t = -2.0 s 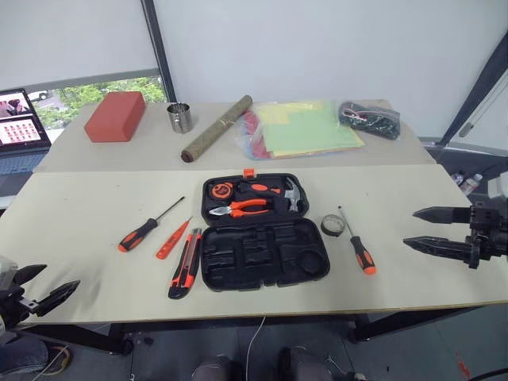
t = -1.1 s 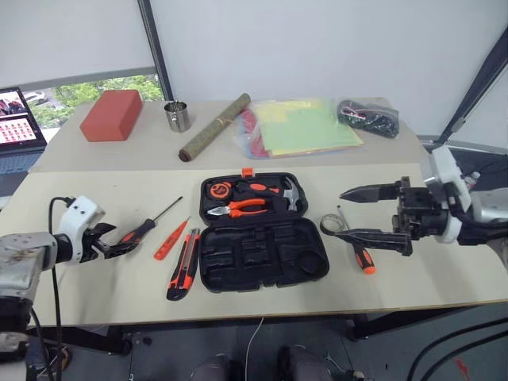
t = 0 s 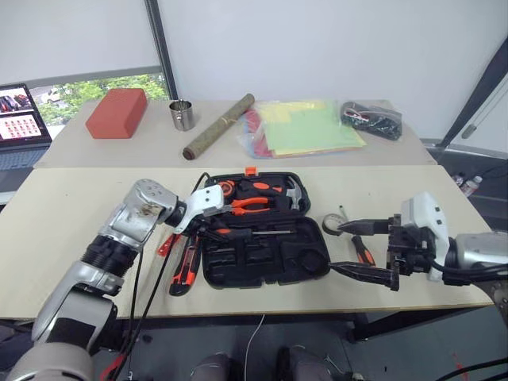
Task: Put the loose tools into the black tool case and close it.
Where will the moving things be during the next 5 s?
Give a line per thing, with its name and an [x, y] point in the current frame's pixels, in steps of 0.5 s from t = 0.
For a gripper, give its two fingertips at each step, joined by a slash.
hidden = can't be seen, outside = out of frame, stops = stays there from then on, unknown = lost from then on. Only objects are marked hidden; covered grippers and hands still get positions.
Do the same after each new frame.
black and orange Phillips screwdriver: [243, 233] [245, 228] [248, 227] [251, 227] [252, 227] [252, 227] [255, 228] [254, 228] [248, 228] [243, 229] [243, 229]
black and orange flat screwdriver: [360, 244] [363, 246] [366, 248] [369, 249] [371, 250] [368, 250] [371, 250] [371, 251] [368, 246] [353, 239] [312, 236]
orange voltage tester pen: [174, 237] [177, 235] [181, 234] [184, 233] [186, 233] [184, 233] [187, 233] [187, 233] [179, 236] [175, 238] [175, 238]
orange and black utility knife: [187, 262] [189, 260] [192, 259] [195, 258] [196, 258] [194, 258] [198, 257] [198, 257] [192, 260] [187, 263] [187, 263]
roll of black tape: [333, 225] [337, 225] [340, 226] [343, 227] [344, 227] [341, 226] [344, 228] [345, 228] [338, 226] [333, 225] hidden
left gripper: [230, 229]/[230, 240] [236, 223]/[237, 245] [245, 218]/[246, 233] [254, 213]/[256, 220] [260, 225]/[261, 229] [261, 225]/[262, 229] [265, 225]/[266, 229] [264, 211]/[263, 227] [253, 193]/[250, 227] [238, 200]/[235, 234] [221, 208]/[218, 244]
right gripper: [337, 228]/[328, 265] [341, 229]/[329, 264] [341, 230]/[328, 265] [341, 231]/[327, 266] [340, 230]/[326, 265] [341, 233]/[326, 267] [343, 229]/[327, 261] [366, 235]/[344, 258] [392, 244]/[369, 249] [363, 243]/[353, 247] [322, 232]/[319, 244]

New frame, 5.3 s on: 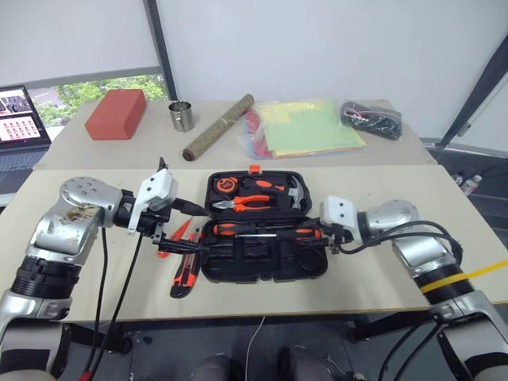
black and orange flat screwdriver: [287, 234] [280, 235] [277, 236] [284, 236] stops
orange voltage tester pen: [175, 238] [173, 239] [169, 241] [176, 237] [177, 237] [171, 234] [209, 236] [240, 242] stops
left gripper: [210, 214]/[208, 249] [211, 213]/[208, 247] [195, 213]/[198, 244] [140, 234]/[158, 256] [145, 234]/[168, 249] [167, 228]/[179, 237] [203, 231]/[204, 239] [236, 235]/[235, 244] [239, 233]/[237, 242] [246, 233]/[245, 237] [245, 241]/[244, 244]
right gripper: [297, 225]/[298, 242] [281, 227]/[281, 240] [271, 223]/[270, 228] [274, 211]/[271, 236] [274, 213]/[269, 250] [278, 214]/[270, 251] [290, 227]/[282, 263] [296, 236]/[287, 272] [297, 235]/[288, 270] stops

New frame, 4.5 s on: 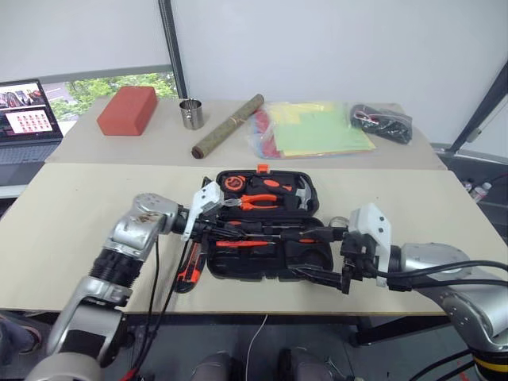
orange and black utility knife: [191, 260] [190, 261] [191, 260] [194, 259] [193, 260] [179, 245] [210, 240] [254, 258] [254, 264] stops
left gripper: [246, 233]/[245, 237] [245, 241]/[244, 244] [204, 251]/[212, 260] [137, 264]/[159, 281] [164, 254]/[189, 271] [173, 238]/[189, 254] [204, 233]/[208, 252] [248, 246]/[243, 275] [253, 253]/[249, 268] [251, 256]/[249, 260] [255, 226]/[250, 248]
right gripper: [298, 233]/[288, 268] [297, 233]/[288, 266] [292, 234]/[284, 269] [283, 236]/[280, 274] [281, 239]/[278, 278] [287, 243]/[283, 283] [297, 252]/[291, 293] [309, 257]/[300, 296] [316, 254]/[304, 291] [320, 251]/[307, 287] [342, 232]/[328, 263]

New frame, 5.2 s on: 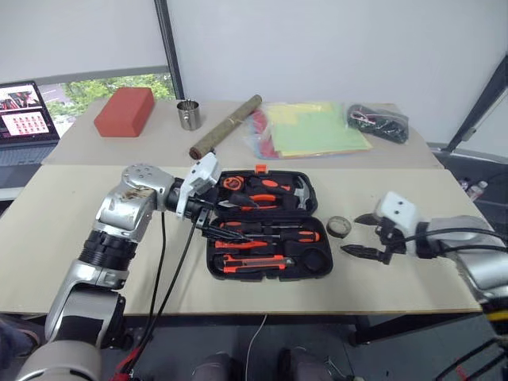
black and orange Phillips screwdriver: [249, 229] [249, 229] [249, 229] [249, 229] [249, 229] [247, 236] [245, 248] [245, 255] [247, 247] [255, 218] [248, 217]
black and orange flat screwdriver: [290, 237] [290, 237] [290, 237] [290, 237] [290, 237] [288, 246] [287, 260] [287, 268] [288, 260] [293, 227] [284, 226]
orange voltage tester pen: [244, 244] [244, 244] [244, 244] [244, 244] [244, 244] [240, 254] [237, 267] [235, 275] [238, 267] [247, 234] [240, 229]
orange and black utility knife: [252, 264] [252, 264] [252, 264] [252, 264] [252, 264] [249, 276] [246, 290] [244, 299] [247, 291] [256, 254] [245, 247]
roll of black tape: [339, 227] [342, 230] [334, 242] [316, 260] [316, 260] [315, 273] [313, 290] [313, 300] [314, 291] [318, 252] [305, 250]
black tool case: [268, 227] [268, 227] [268, 227] [268, 227] [268, 227] [266, 236] [264, 250] [264, 258] [266, 247] [273, 207] [267, 226]
left gripper: [259, 206]/[252, 240] [255, 211]/[250, 244] [252, 219]/[247, 253] [244, 225]/[239, 252] [218, 236]/[216, 247] [206, 238]/[205, 242] [210, 219]/[209, 223] [222, 213]/[221, 217] [214, 199]/[213, 204] [216, 174]/[217, 179] [205, 197]/[209, 202]
right gripper: [354, 220]/[341, 248] [337, 233]/[329, 242] [330, 241]/[324, 253] [315, 249]/[314, 266] [324, 237]/[324, 245] [332, 235]/[328, 240] [339, 215]/[324, 222] [332, 207]/[315, 212] [315, 198]/[312, 202] [333, 173]/[329, 177] [331, 221]/[324, 224]

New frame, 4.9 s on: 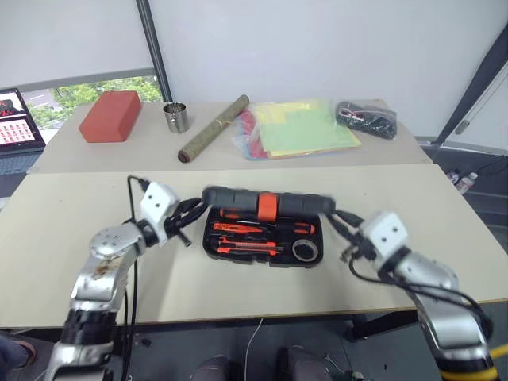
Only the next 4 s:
black tool case: [265, 225] [273, 229] [283, 237] [289, 242] [291, 242] [293, 243] [287, 241] [280, 240] [272, 238]
left gripper: [203, 199]/[208, 204] [212, 190]/[213, 193] [227, 210]/[226, 214] [243, 201]/[242, 204] [279, 225]/[278, 228] [290, 235]/[289, 238] [286, 232]/[284, 236] [279, 228]/[278, 232] [256, 218]/[255, 229]
right gripper: [333, 210]/[326, 214] [320, 261]/[317, 265] [321, 268]/[320, 271] [339, 253]/[338, 257] [328, 264]/[327, 267] [323, 282]/[322, 285] [321, 277]/[319, 280] [318, 265]/[315, 270] [329, 256]/[322, 265]

